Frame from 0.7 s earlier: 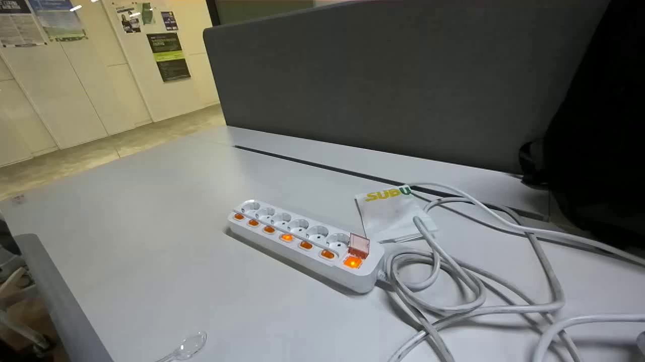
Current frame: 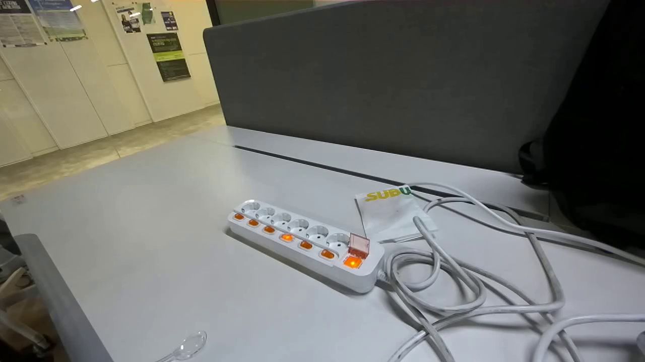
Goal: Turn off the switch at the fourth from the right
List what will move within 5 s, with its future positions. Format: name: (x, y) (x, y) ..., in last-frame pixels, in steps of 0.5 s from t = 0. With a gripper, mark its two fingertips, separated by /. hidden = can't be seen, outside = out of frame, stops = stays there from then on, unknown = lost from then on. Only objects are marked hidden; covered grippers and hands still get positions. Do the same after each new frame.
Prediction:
gripper: outside outside outside (327, 98)/(296, 99) (338, 156)/(336, 155) (334, 165)/(333, 165) (314, 183)/(313, 183) (289, 209)/(289, 209) (284, 210)/(283, 210) (278, 221)/(278, 221) (282, 228)/(281, 228)

